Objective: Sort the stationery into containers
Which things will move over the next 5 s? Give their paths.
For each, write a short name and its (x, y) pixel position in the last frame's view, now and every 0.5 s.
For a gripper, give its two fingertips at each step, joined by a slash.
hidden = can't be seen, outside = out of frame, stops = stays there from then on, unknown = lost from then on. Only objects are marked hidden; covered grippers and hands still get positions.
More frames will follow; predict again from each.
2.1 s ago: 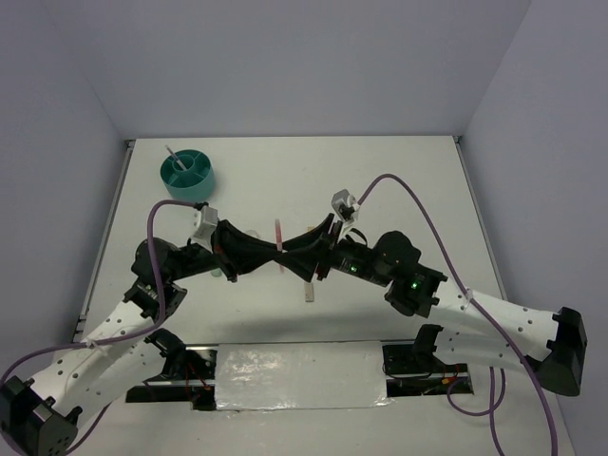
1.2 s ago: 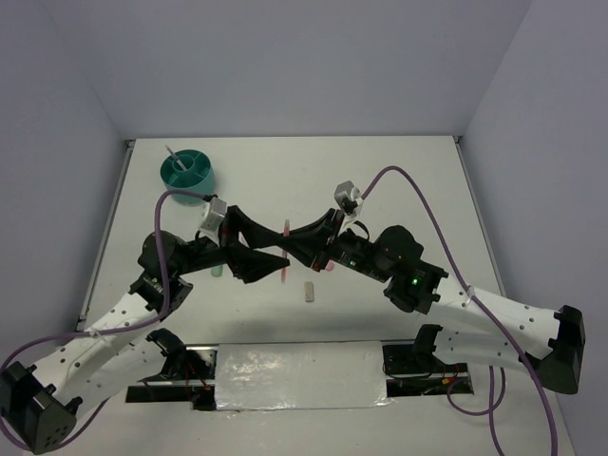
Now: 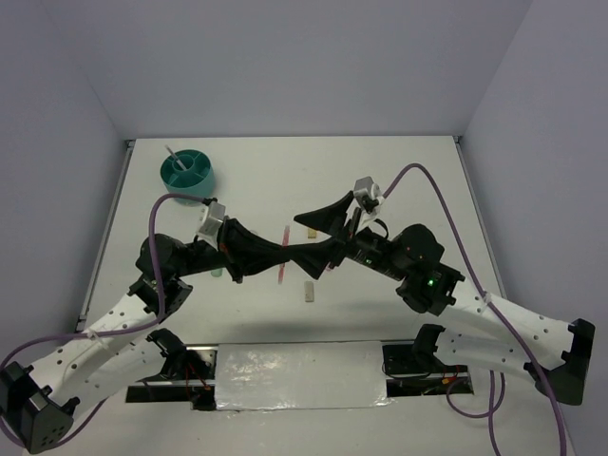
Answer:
pink pen: (284, 255) (285, 255) (285, 257) (283, 260) (283, 256) (278, 254) (273, 223) (226, 174) (157, 122) (169, 135) (172, 147)
robot's left gripper: (288, 253)/(288, 254) (290, 253)/(290, 254) (290, 253)/(290, 253) (289, 257)/(290, 258) (289, 253)/(289, 254) (283, 250)/(283, 251) (287, 236)/(288, 237) (177, 137)/(178, 137) (150, 113)/(150, 113) (165, 127)/(165, 126) (169, 139)/(170, 138)
robot's right gripper: (280, 245)/(294, 216) (281, 235)/(285, 225) (281, 230)/(281, 230) (283, 238)/(283, 237) (279, 233)/(280, 232) (275, 233)/(276, 231) (279, 213)/(294, 188) (324, 233)/(342, 208) (314, 246)/(335, 224) stops

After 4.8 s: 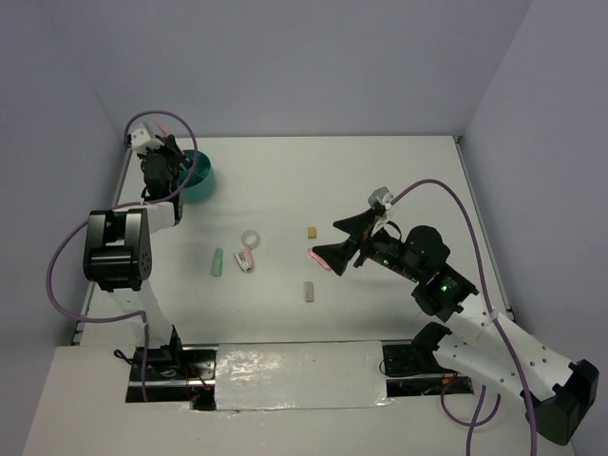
pink pen: (171, 142) (174, 154) hidden hidden (178, 160) stops
green highlighter: (217, 262) (217, 262) (217, 262) (217, 262) (216, 262) (208, 261) (200, 260) (182, 222) (160, 169) (150, 145) (155, 157)
robot's left gripper: (169, 136)/(169, 136) (169, 151)/(174, 148) (160, 138)/(187, 124) (199, 210)/(229, 199) (201, 255)/(228, 247) (201, 265)/(223, 258) (201, 260)/(210, 256) (157, 187)/(165, 180) (140, 142)/(148, 136) (145, 144)/(152, 139) (149, 153)/(156, 149)
robot's right gripper: (313, 245)/(333, 222) (313, 247)/(332, 223) (313, 247)/(332, 224) (312, 241)/(335, 224) (310, 247)/(333, 230) (309, 249)/(332, 232) (310, 248)/(332, 231) (310, 249)/(332, 231) (309, 251)/(331, 232) stops

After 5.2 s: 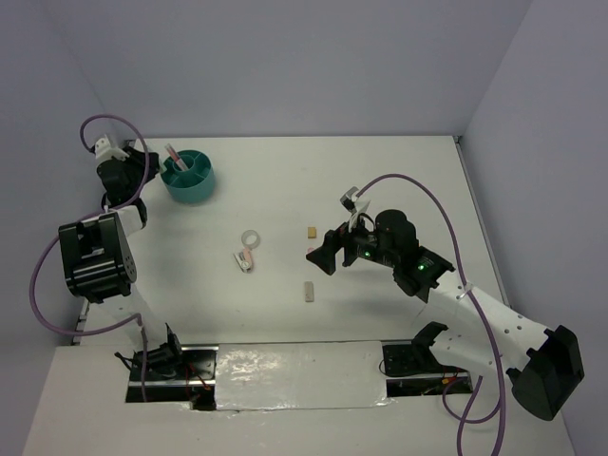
green highlighter: (157, 162) (162, 166) (165, 170) (172, 176) hidden (172, 177) stops
pink highlighter: (320, 258) (320, 258) (320, 258) (320, 258) (320, 258) (320, 258) (320, 258) (314, 260) (303, 251) (222, 187) (160, 142)
robot's left gripper: (149, 158)/(156, 153) (152, 160)/(159, 156) (152, 167)/(163, 158) (138, 171)/(156, 151) (232, 204)/(259, 184) (306, 261)/(333, 247) (314, 268)/(337, 256) (303, 266)/(318, 258) (302, 261)/(311, 256) (212, 167)/(221, 162) (148, 128)/(155, 125)
robot's right gripper: (307, 254)/(328, 236) (307, 255)/(327, 237) (306, 255)/(327, 237) (306, 253)/(328, 236) (350, 218)/(384, 220) (420, 216)/(453, 233) (407, 223)/(443, 235) (401, 227)/(437, 237) (398, 228)/(434, 236) (390, 228)/(425, 233) (376, 228)/(410, 230)

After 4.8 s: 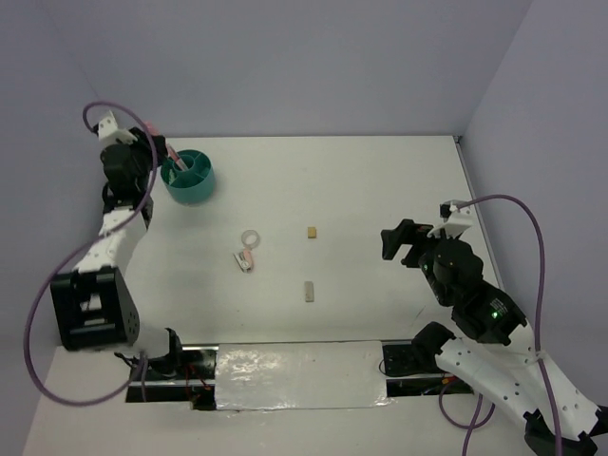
pink highlighter: (157, 137) (163, 149) (159, 157) (154, 158) (163, 163) (169, 173) stops
robot's left gripper: (152, 141)/(161, 136) (158, 150)/(164, 148) (160, 162)/(165, 159) (152, 161)/(158, 159) (162, 167)/(168, 164) (160, 170)/(168, 166) (147, 163)/(162, 153) (215, 137)/(247, 126) (309, 231)/(339, 235) (297, 227)/(322, 227) (305, 230)/(316, 229)
robot's right gripper: (382, 229)/(417, 232) (370, 230)/(404, 230) (367, 232)/(401, 230) (365, 233)/(399, 230) (364, 234)/(397, 231) (361, 236)/(394, 231) (358, 236)/(391, 231) (385, 225)/(418, 233) (391, 227)/(424, 235) (385, 233)/(418, 238) (380, 234)/(413, 238)

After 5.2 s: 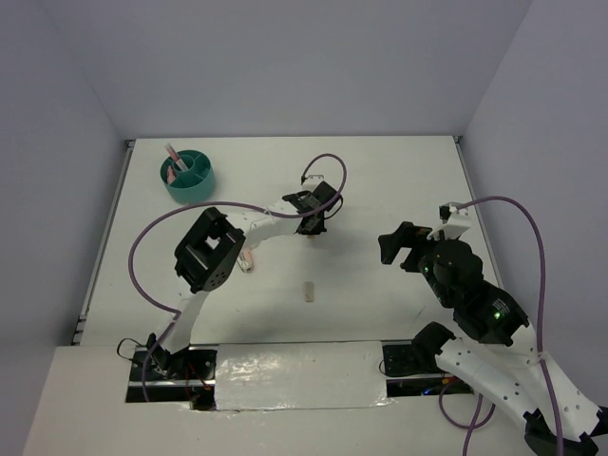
small yellow eraser: (312, 232) (221, 136) (202, 132) (192, 133) (192, 139) (190, 143) hidden hidden hidden hidden hidden
robot's left gripper: (310, 228)/(311, 228) (215, 130)/(216, 129) (184, 123)/(186, 123) (189, 128)/(191, 127) (187, 135)/(191, 133) (182, 139)/(188, 137) (181, 144)/(191, 141) (180, 147)/(193, 143) (180, 147)/(191, 143) (173, 142)/(189, 137) (213, 132)/(246, 123)
robot's right gripper: (379, 235)/(413, 238) (376, 236)/(410, 239) (367, 237)/(401, 238) (364, 238)/(398, 238) (364, 238)/(397, 238) (363, 239)/(396, 237) (362, 239)/(395, 238) (362, 239)/(395, 238) (361, 240)/(395, 238) (360, 240)/(393, 237) (367, 237)/(400, 236)

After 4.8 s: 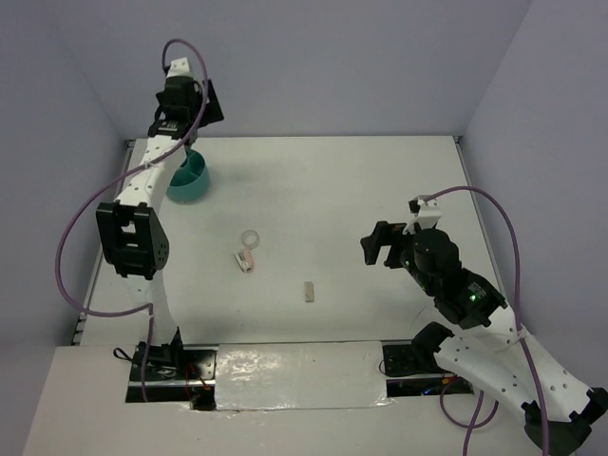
grey rectangular eraser: (309, 292) (309, 292) (309, 292) (307, 292) (305, 292) hidden hidden hidden (181, 144) (181, 145) hidden
robot's left gripper: (185, 117)/(216, 109) (275, 215)/(308, 218) (296, 276)/(325, 281) (294, 282)/(315, 284) (298, 267)/(300, 267) (182, 105)/(184, 104) (145, 104)/(146, 103) (160, 118)/(161, 118) (169, 134)/(170, 133) (170, 134)/(173, 132) (170, 134)/(176, 132)
robot's right gripper: (362, 238)/(395, 236) (376, 235)/(411, 236) (381, 236)/(416, 238) (379, 237)/(415, 238) (378, 238)/(412, 238) (375, 241)/(409, 239) (371, 244)/(404, 241) stops

